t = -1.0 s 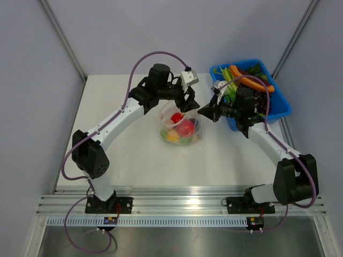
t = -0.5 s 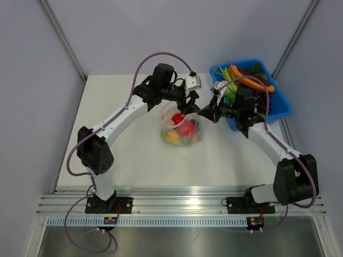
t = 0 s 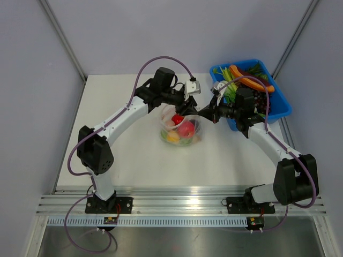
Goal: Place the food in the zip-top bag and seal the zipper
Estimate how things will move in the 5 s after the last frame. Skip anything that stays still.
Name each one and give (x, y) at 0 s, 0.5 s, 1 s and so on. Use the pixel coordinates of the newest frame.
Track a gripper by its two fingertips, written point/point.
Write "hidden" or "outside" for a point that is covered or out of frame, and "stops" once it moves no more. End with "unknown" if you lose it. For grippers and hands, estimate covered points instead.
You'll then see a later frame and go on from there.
clear zip-top bag of toy food: (180, 125) (180, 125) (180, 126) (180, 126) (180, 126) (179, 125) (184, 124) (184, 124) (186, 124) (187, 118) (188, 100)
robot's left gripper: (197, 106)/(198, 113) (198, 108)/(199, 112) (199, 111)/(199, 111) (199, 111)/(199, 111) (199, 111)/(199, 111) (197, 110)/(197, 110) (192, 109)/(192, 109) (179, 115)/(179, 115) (169, 120)/(169, 120) (159, 123)/(159, 123) (159, 99)/(159, 99)
robot's right gripper: (198, 113)/(198, 113) (198, 113)/(198, 113) (197, 115)/(200, 111) (196, 116)/(199, 111) (195, 116)/(197, 112) (196, 112)/(196, 112) (202, 105)/(202, 105) (207, 104)/(207, 104) (210, 105)/(210, 105) (211, 106)/(211, 106) (210, 82)/(210, 82)

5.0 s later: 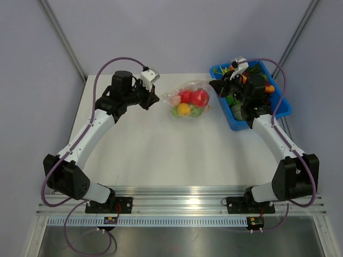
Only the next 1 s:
clear zip-top bag of toy food: (188, 100) (178, 110) (177, 110)
robot's left gripper: (158, 99)/(159, 99) (127, 97)/(145, 104) (119, 133)/(137, 133)
robot's right gripper: (210, 82)/(210, 82) (200, 119)/(214, 113) (223, 121)/(241, 126)

